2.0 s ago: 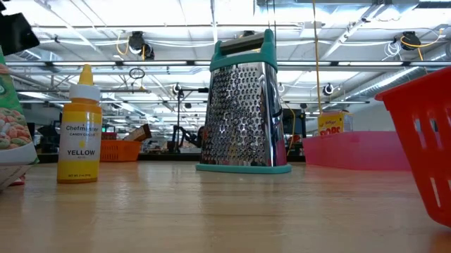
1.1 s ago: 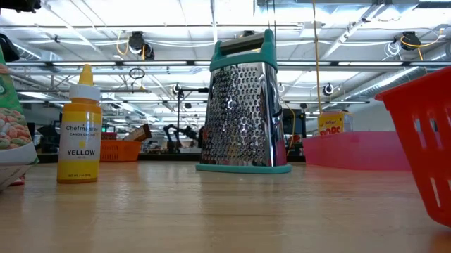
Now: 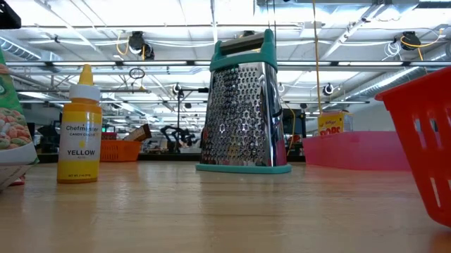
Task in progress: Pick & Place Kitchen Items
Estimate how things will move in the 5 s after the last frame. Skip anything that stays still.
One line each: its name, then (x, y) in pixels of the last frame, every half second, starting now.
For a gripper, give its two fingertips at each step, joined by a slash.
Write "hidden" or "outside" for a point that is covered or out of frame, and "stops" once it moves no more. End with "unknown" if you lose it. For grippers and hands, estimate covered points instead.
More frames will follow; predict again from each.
green Apple Jacks cereal box: (10, 121) (10, 121) (10, 121) (10, 121) (11, 119) (13, 113) stops
robot's right gripper: outside outside outside outside outside outside outside (258, 10)/outside (257, 2)/outside stops

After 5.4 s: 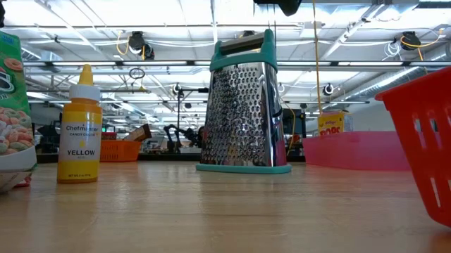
blue Frosted Flakes cereal box: hidden (2, 22) (79, 24) (156, 27) (194, 29) (204, 27) (207, 25) (209, 23) (224, 17) (257, 13) (304, 8)
steel box grater with teal trim: (243, 105) (243, 105) (243, 105) (243, 105) (243, 105) (243, 105) (243, 105) (243, 105) (243, 105) (244, 105) (258, 106)
robot's left gripper: outside outside (80, 12)/(80, 10) (165, 21)/(164, 19) (203, 16)/(203, 15) (204, 15)/(204, 14) (203, 9)/(203, 8) (205, 11)/(205, 9) (210, 12)/(212, 6) outside (187, 2)/outside
robot's right gripper: (257, 2)/outside (257, 6)/outside (247, 5)/outside outside outside/(232, 3) outside/(232, 4) (219, 2)/(219, 11) (218, 10)/(218, 11) outside outside outside

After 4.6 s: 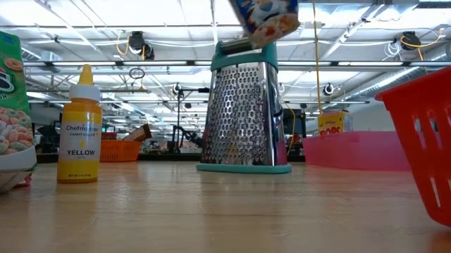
blue Frosted Flakes cereal box: (264, 12) (314, 7) (340, 32) (354, 53) (362, 83) (369, 111) (363, 122) (359, 131) (359, 136) (361, 137) (366, 136)
steel box grater with teal trim: (244, 105) (262, 106) stops
robot's left gripper: outside (185, 9)/(192, 8) (184, 37)/(194, 39) (185, 38)/(198, 41) (194, 27)/(208, 27) (194, 25)/(208, 24) (196, 26)/(210, 25) (204, 29)/(217, 27) stops
robot's right gripper: outside outside (341, 24)/(341, 24) (355, 46)/(355, 46) (363, 73)/(363, 73) (367, 99)/(367, 99) (360, 110)/(360, 110) (355, 118)/(355, 118) (354, 122)/(358, 122) (349, 119)/(360, 119) (344, 107)/(357, 106)

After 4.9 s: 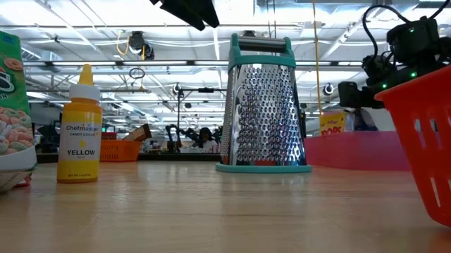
yellow candy color bottle: (81, 130) (81, 130) (81, 130) (81, 130) (81, 130) (81, 130) (83, 129) (97, 120) (137, 92) (179, 48) (242, 12)
robot's left gripper: (205, 30)/(218, 27) (205, 33)/(216, 29) (183, 27)/(193, 16) (136, 27)/(146, 11) (110, 78)/(121, 65) (105, 86)/(118, 75) (102, 123)/(114, 117) (122, 113)/(128, 110) (171, 96)/(177, 89) (215, 41)/(221, 28) outside
robot's right gripper: (344, 108)/(357, 108) (338, 94)/(350, 95) (318, 56)/(321, 65) (329, 29)/(324, 43) (344, 0)/(331, 19) outside/(312, 12) outside/(312, 1) outside (360, 1)/(345, 16) outside/(327, 12) outside/(307, 5)

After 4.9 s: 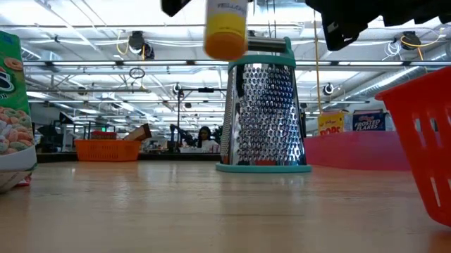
yellow candy color bottle: (227, 13) (304, 7) (319, 6) (333, 4) (355, 3) (391, 0) hidden hidden hidden hidden hidden
robot's right gripper: outside/(313, 0) outside outside outside outside outside outside outside stops

